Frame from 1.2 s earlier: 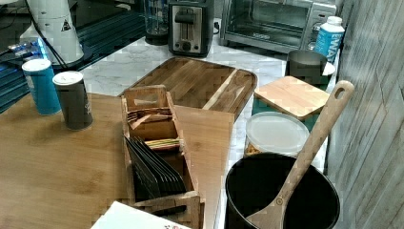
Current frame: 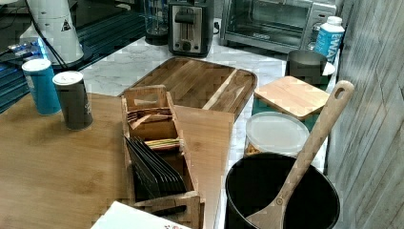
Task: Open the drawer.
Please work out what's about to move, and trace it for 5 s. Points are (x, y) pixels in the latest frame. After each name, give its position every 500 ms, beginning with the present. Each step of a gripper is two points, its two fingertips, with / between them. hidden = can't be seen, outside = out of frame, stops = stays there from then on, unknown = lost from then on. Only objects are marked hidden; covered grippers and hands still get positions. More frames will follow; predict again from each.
wooden drawer: hidden hidden hidden hidden hidden hidden hidden hidden hidden (145, 128) (150, 114)
black robot gripper: outside outside (166, 51)/(180, 40) (158, 61)/(172, 49) (145, 77)/(159, 63) (138, 90)/(153, 77) (131, 103)/(149, 90) (129, 113)/(148, 100) (134, 112)/(152, 99) (140, 108)/(157, 96) (153, 97)/(168, 87)

